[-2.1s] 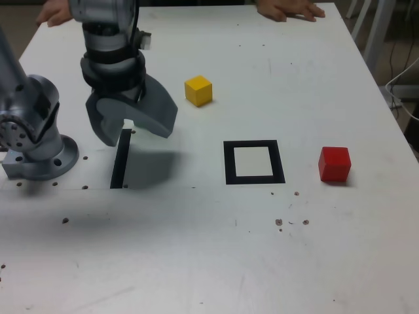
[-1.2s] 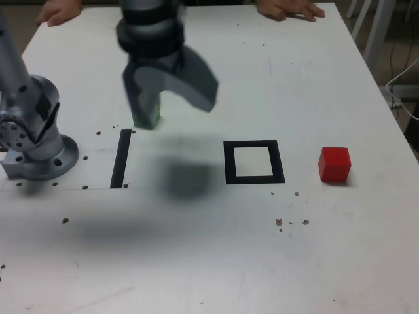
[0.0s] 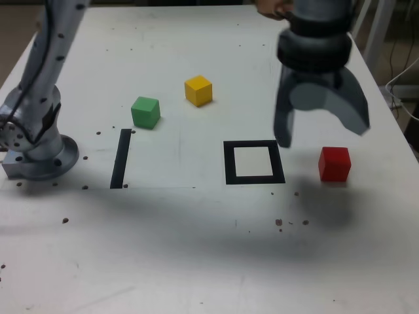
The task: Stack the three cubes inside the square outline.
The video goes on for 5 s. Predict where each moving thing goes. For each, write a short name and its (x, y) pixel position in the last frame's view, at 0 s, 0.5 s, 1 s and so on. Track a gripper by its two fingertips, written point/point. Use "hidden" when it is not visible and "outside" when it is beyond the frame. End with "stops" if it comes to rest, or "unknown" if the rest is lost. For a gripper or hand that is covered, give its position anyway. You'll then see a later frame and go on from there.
red cube: (335, 164) (335, 164) (335, 164) (335, 164) (333, 164) (331, 164) (328, 157) (294, 135) (255, 133) (249, 147) (251, 154)
gripper: (359, 147)/(291, 138) (370, 178)/(308, 165) (367, 178)/(314, 167) (362, 178)/(317, 169) (355, 177)/(317, 169) (342, 177)/(315, 172) (340, 177)/(323, 174) (305, 144)/(288, 143) (258, 148)/(243, 146) (258, 159)/(243, 157) (259, 167)/(244, 165)

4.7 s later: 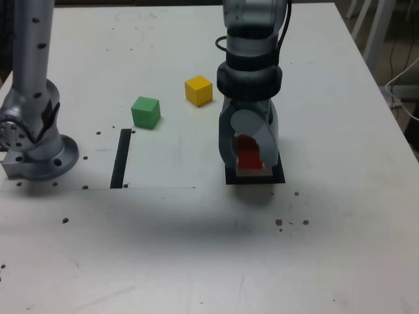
gripper: (257, 163)/(242, 161) (261, 166)/(245, 165) (289, 168)/(234, 162) (295, 159)/(236, 153) (294, 141)/(233, 137) (276, 112)/(218, 109) (254, 86)/(203, 90) (233, 83)/(187, 89) (229, 83)/(185, 90) (219, 89)/(184, 95) (214, 89)/(190, 95)

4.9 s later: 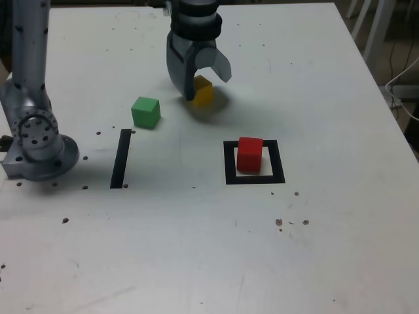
yellow cube: (198, 91) (204, 87) (210, 83) (216, 82) (227, 94) (236, 110) (241, 120) (246, 125) (246, 130) (246, 134) (247, 135)
gripper: (215, 89)/(189, 95) (206, 93)/(192, 96) (211, 94)/(199, 97) (224, 84)/(209, 86) (238, 98)/(221, 97) (248, 119)/(231, 117) (251, 126)/(234, 124) (254, 128)/(241, 127) (252, 135)/(238, 134) (256, 139)/(240, 138) (259, 140)/(239, 139)

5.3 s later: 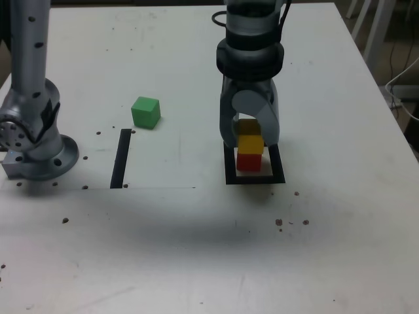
gripper: (265, 141)/(242, 140) (296, 143)/(237, 138) (296, 136)/(235, 132) (292, 129)/(230, 126) (235, 107)/(176, 105) (185, 96)/(135, 101) (165, 93)/(121, 104) (158, 94)/(125, 112) (149, 101)/(119, 117) (171, 109)/(144, 125) (165, 115)/(143, 129)

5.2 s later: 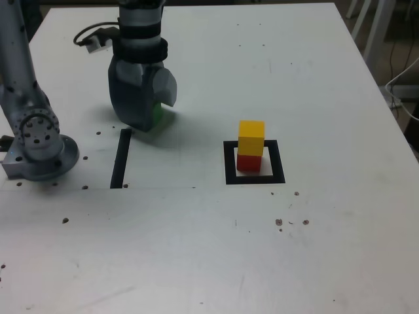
green cube: (148, 113) (152, 110) (156, 107) (164, 95) (176, 79) (205, 63) (234, 73) (232, 92) (241, 103) (246, 112) (249, 114)
gripper: (159, 116)/(140, 128) (153, 114)/(140, 122) (152, 113)/(151, 114) (152, 109)/(152, 109) (170, 83)/(170, 83) (196, 66)/(196, 66) (229, 82)/(229, 82) (223, 98)/(223, 98) (233, 112)/(233, 112) (239, 116)/(239, 116) (240, 120)/(239, 120)

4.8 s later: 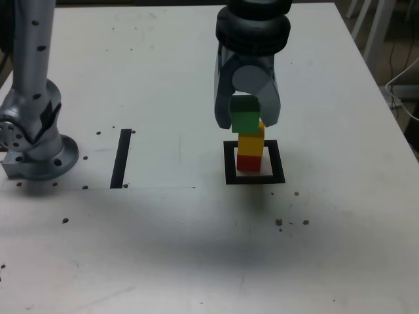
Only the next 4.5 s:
green cube: (245, 114) (253, 115) (251, 116) (250, 114) (250, 117) (253, 120) stops
gripper: (236, 118)/(235, 118) (245, 119)/(243, 119) (250, 121)/(241, 121) (269, 123)/(237, 121) (270, 125)/(236, 123) (300, 125)/(238, 122) (292, 117)/(230, 115) (290, 119)/(225, 116) (239, 105)/(173, 100) (165, 135)/(104, 122)

